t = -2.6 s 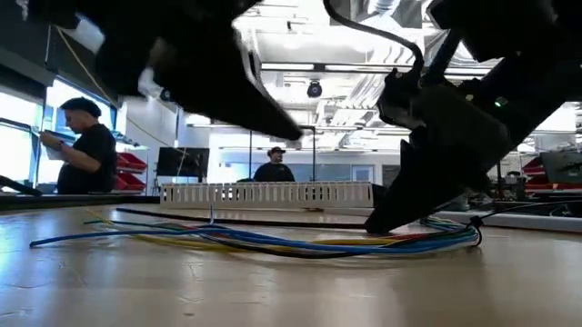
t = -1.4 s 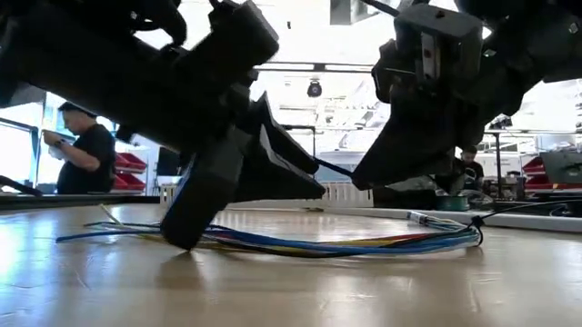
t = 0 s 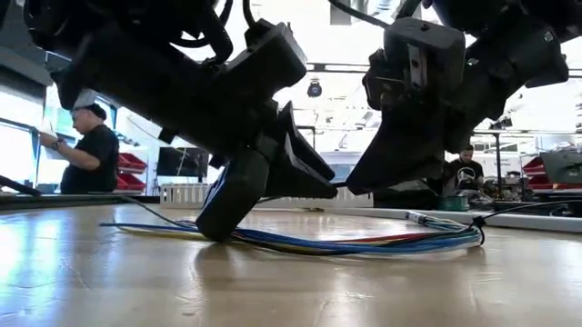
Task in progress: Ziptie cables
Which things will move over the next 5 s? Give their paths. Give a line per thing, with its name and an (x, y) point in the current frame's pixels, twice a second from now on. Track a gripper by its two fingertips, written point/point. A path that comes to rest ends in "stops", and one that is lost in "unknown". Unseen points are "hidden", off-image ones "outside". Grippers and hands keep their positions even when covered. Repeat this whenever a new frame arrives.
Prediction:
black zip tie: (238, 204) (238, 201) (238, 199) (247, 202) (262, 199) (267, 189) (267, 189) (267, 188) (269, 187) (391, 104) (414, 27)
left gripper: (336, 193)/(333, 175) (335, 193)/(333, 179) (335, 193)/(334, 184) (327, 214)/(328, 210) (339, 214)/(342, 208) (352, 199)/(354, 192) (352, 199)/(355, 192) (352, 199)/(355, 192) (351, 199)/(354, 192) (324, 73)/(328, 66) (268, 76)/(274, 68)
right gripper: (353, 193)/(347, 183) (350, 188)/(344, 179) (348, 183)/(342, 174) (353, 175)/(347, 161) (494, 52)/(433, 50) (387, 145)/(363, 109) (385, 161)/(364, 129) (382, 162)/(369, 143) (379, 160)/(368, 147) (484, 11)/(474, 6) outside

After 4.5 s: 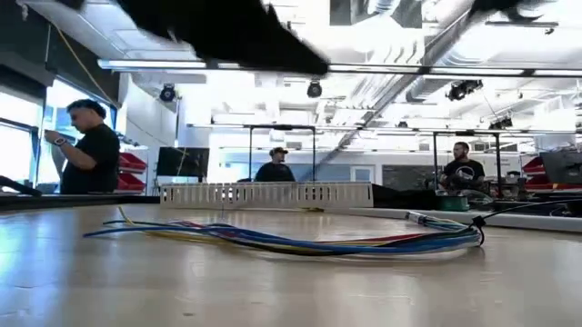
black zip tie: (391, 104) (414, 27) (541, 95) (559, 200) (514, 104) (464, 102) (414, 100) (471, 168) (500, 192) (522, 210) (542, 251)
multicolored cable bundle: (304, 240) (302, 241) (302, 241) (293, 239) (291, 240) (293, 213) (296, 186) (294, 186) (295, 210) (296, 233) (296, 233)
left gripper: (324, 73)/(328, 66) (268, 76)/(274, 68) (198, 237)/(240, 225) (199, 233)/(245, 209) (199, 243)/(231, 233) (232, 206)/(252, 199) (265, 169)/(274, 166) (261, 167)/(271, 165) (239, 183)/(255, 180) (216, 206)/(237, 202) (203, 239)/(228, 229)

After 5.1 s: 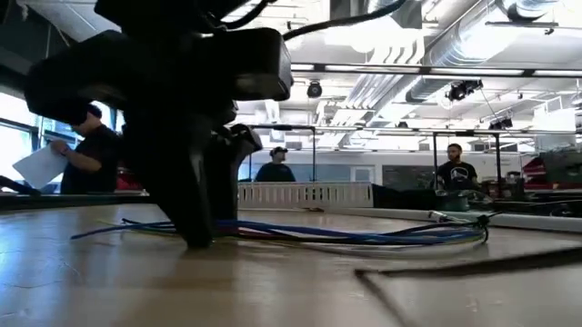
black zip tie: (546, 259) (486, 199) (427, 140) (318, 95) (436, 145) (314, 95) (346, 123) (350, 118) (446, 204) (500, 211) (433, 124)
multicolored cable bundle: (296, 233) (297, 224) (299, 215) (294, 211) (294, 212) (291, 213) (277, 230) (276, 234) (276, 236) (286, 224) (282, 216)
left gripper: (201, 246)/(226, 234) (221, 231)/(240, 222) (240, 217)/(254, 211) (245, 211)/(255, 206) (243, 212)/(253, 208) (240, 214)/(251, 210) (195, 223)/(214, 213) (172, 238)/(198, 230) (170, 238)/(183, 235) (211, 198)/(222, 195) (237, 158)/(248, 154)

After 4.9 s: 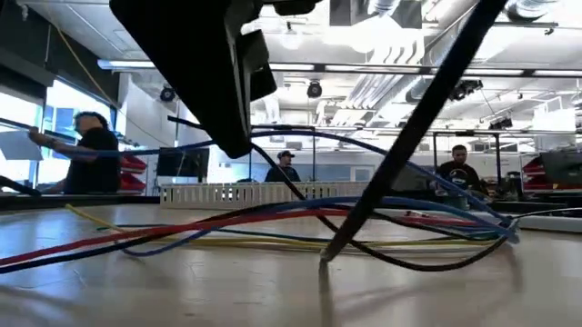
black zip tie: (426, 114) (464, 166) (446, 159) (407, 148) (323, 114) (359, 204) (348, 213) (338, 221) (334, 222) (330, 222) (326, 223)
multicolored cable bundle: (282, 213) (282, 224) (277, 243) (277, 243) (264, 231) (264, 254) (274, 245) (282, 238) stops
left gripper: (235, 157)/(246, 153) (246, 163)/(256, 159) (194, 224)/(210, 215) (184, 241)/(195, 238) (130, 196)/(145, 194) (144, 203)/(173, 200) (149, 219)/(167, 214) (161, 223)/(170, 217) (202, 178)/(211, 172) (243, 132)/(251, 127) (245, 134)/(256, 129)
right gripper: outside outside outside outside outside (478, 20)/(457, 15) (441, 80)/(422, 75) (410, 129)/(392, 124) (404, 132)/(385, 126) (397, 135)/(378, 129) (393, 136)/(373, 130)

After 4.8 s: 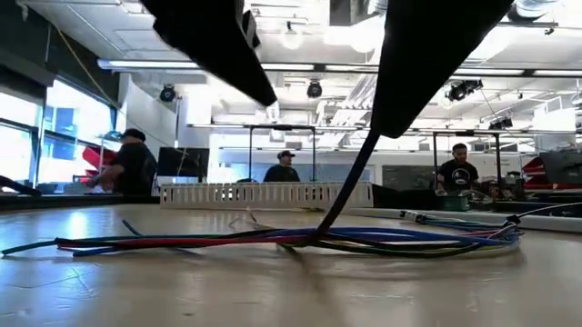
black zip tie: (327, 223) (325, 224) (321, 225) (317, 225) (309, 225) (302, 225) (295, 224) (289, 222) (286, 220) (292, 217) (299, 213)
multicolored cable bundle: (286, 239) (284, 239) (282, 239) (280, 239) (271, 239) (261, 239) (263, 238) (267, 238) (272, 237) (277, 237) (282, 237)
left gripper: (267, 105)/(276, 100) (212, 176)/(227, 173) (230, 197)/(245, 193) (320, 158)/(328, 151) (264, 179)/(273, 174) (208, 201)/(217, 198) (236, 203)/(245, 197) (284, 200)/(293, 189) (324, 198)/(332, 183) (329, 196)/(337, 181) (335, 194)/(342, 179)
right gripper: (394, 136)/(374, 130) (392, 136)/(372, 130) (389, 136)/(369, 129) (384, 134)/(364, 128) (378, 132)/(358, 126) (371, 130)/(351, 125) (357, 132)/(338, 126) (341, 134)/(322, 128) (336, 130)/(317, 124) (373, 102)/(356, 96) (410, 74)/(395, 69)

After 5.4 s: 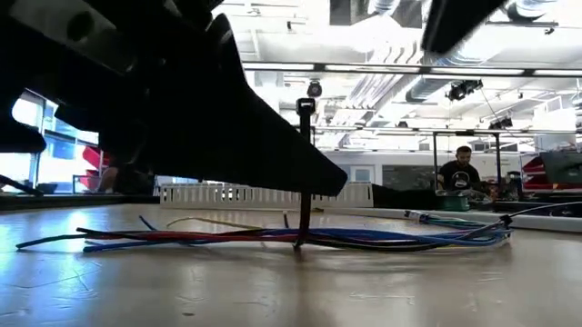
left gripper: (339, 193)/(346, 178) (340, 197)/(347, 183) (341, 202)/(348, 188) (339, 212)/(347, 198) (337, 222)/(346, 208) (335, 228)/(345, 214) (334, 219)/(344, 205) (333, 210)/(343, 195) (333, 204)/(343, 189) (332, 208)/(342, 193) (331, 216)/(341, 202)
right gripper: (440, 52)/(426, 47) (374, 129)/(363, 122) (321, 193)/(313, 184) (316, 199)/(308, 190) (311, 206)/(304, 197) (308, 209)/(301, 200) (312, 201)/(305, 192) (315, 192)/(309, 185) (312, 186)/(306, 178) (304, 191)/(296, 183) (304, 210)/(296, 201)

